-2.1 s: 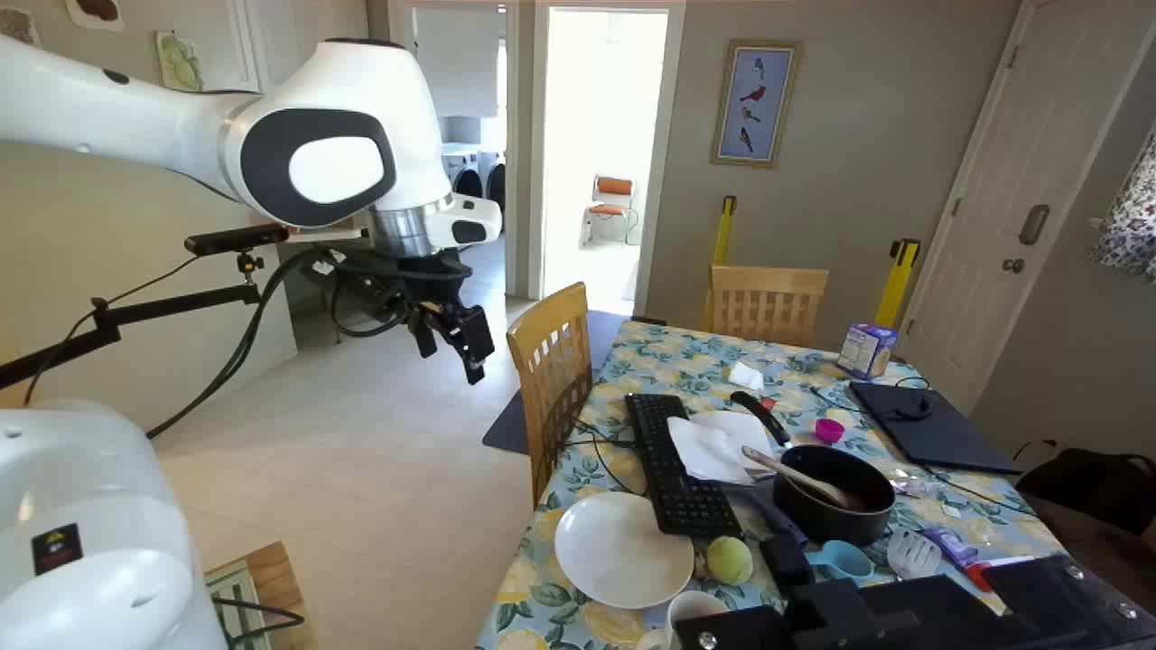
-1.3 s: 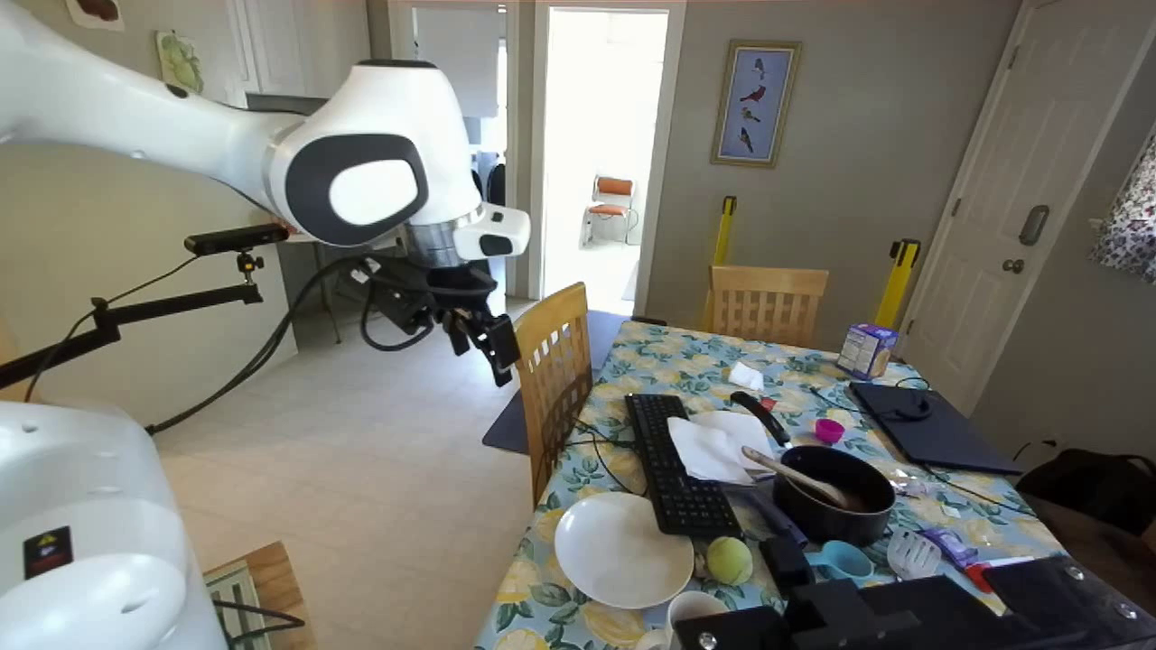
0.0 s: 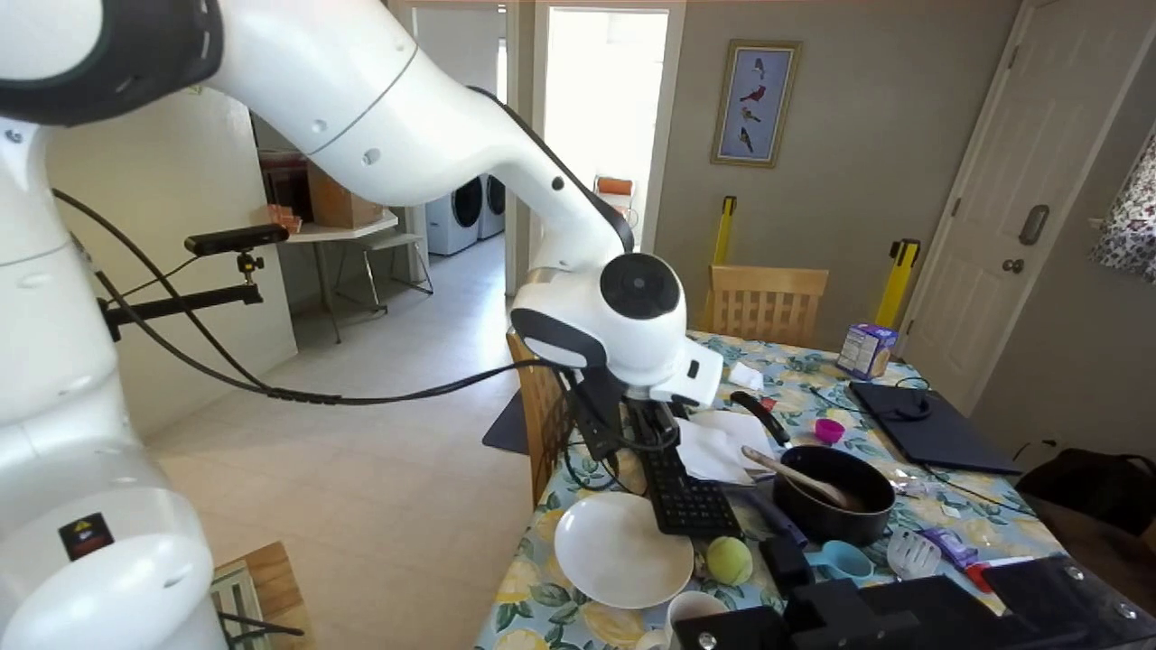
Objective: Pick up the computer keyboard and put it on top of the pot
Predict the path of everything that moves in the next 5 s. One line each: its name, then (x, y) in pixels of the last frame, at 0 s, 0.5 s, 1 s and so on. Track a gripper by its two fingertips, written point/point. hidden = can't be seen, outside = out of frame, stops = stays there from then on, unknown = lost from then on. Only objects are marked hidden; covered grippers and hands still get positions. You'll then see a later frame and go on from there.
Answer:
gripper: (659, 437)/(632, 389) (666, 524)/(644, 469) (669, 524)/(647, 469) (681, 538)/(667, 479) (677, 546)/(671, 488) (683, 546)/(682, 488) (688, 536)/(688, 480) stops

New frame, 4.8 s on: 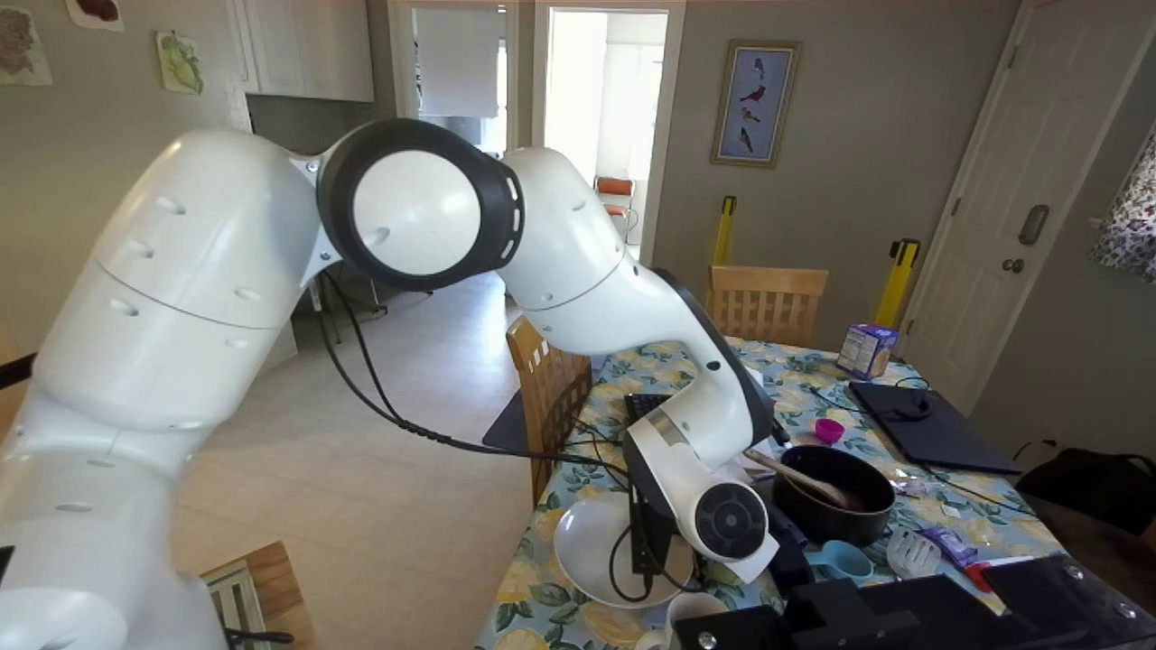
black computer keyboard: (676, 464) (676, 464) (676, 464) (676, 464) (676, 464) (677, 461) (677, 453) (677, 440) (680, 421) hidden hidden
gripper: (693, 537)/(688, 482) (696, 535)/(694, 482) (693, 533)/(692, 481) (695, 523)/(695, 496) (693, 516)/(693, 494) (695, 498)/(694, 482) (686, 480)/(686, 466) (673, 461)/(673, 450) (661, 439)/(661, 428) (659, 406)/(660, 395) (671, 373)/(673, 362)

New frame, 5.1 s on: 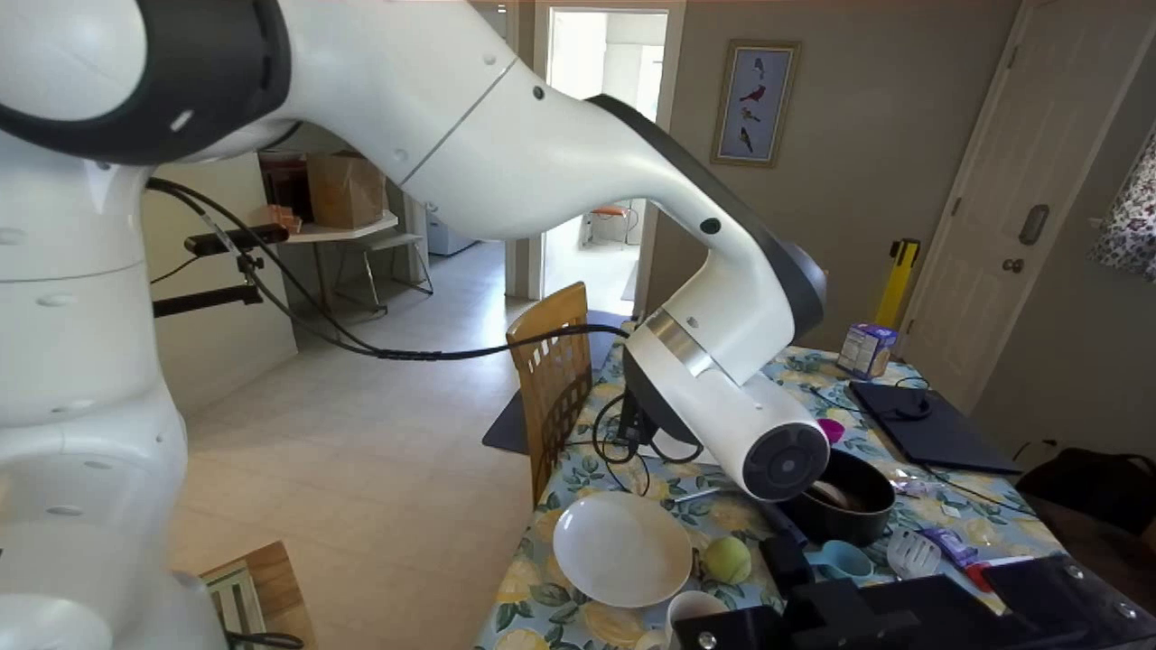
black computer keyboard: hidden hidden hidden hidden (854, 390) (845, 432) (838, 468) (837, 474) (836, 479) stops
white paper napkin: hidden hidden hidden hidden (846, 485) (855, 494) (863, 502) (860, 506) (857, 510) stops
gripper: (677, 360)/(679, 348) (698, 319)/(701, 307) (750, 328)/(754, 316) (792, 357)/(796, 344) (799, 403)/(803, 390) (790, 448)/(794, 435) (776, 469)/(781, 458) (776, 474)/(781, 460) (770, 493)/(786, 449) (768, 519)/(787, 467) (756, 527)/(773, 474)

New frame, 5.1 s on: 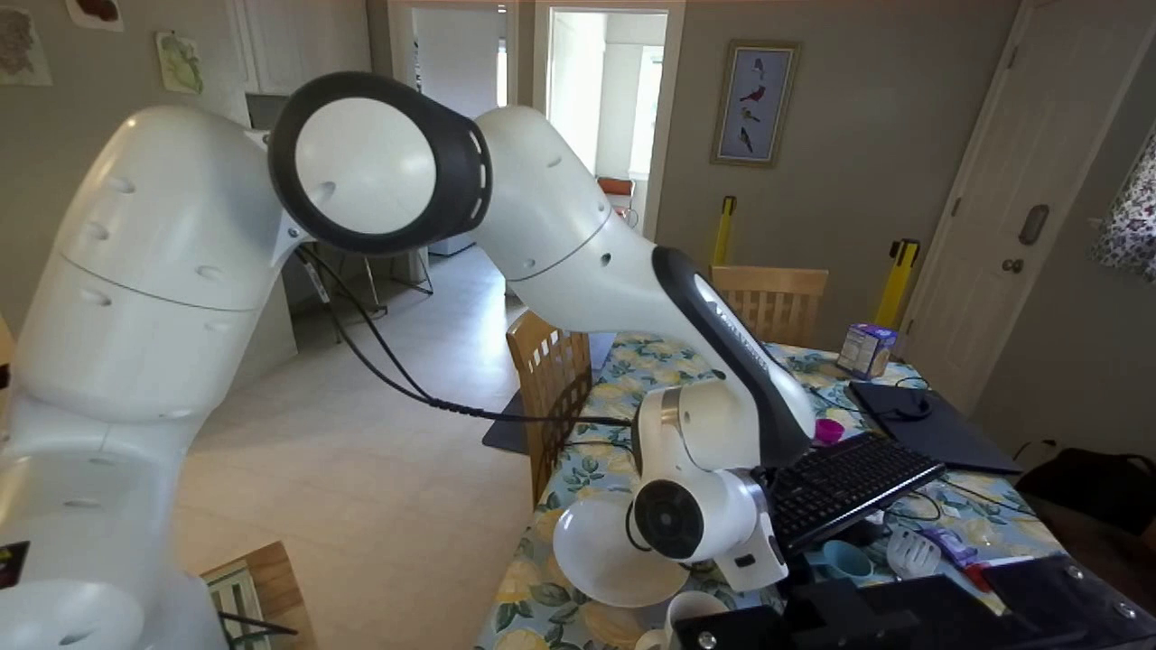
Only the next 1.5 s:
gripper: (757, 526)/(773, 472) (760, 520)/(772, 464) (754, 550)/(762, 490) (700, 507)/(698, 451)

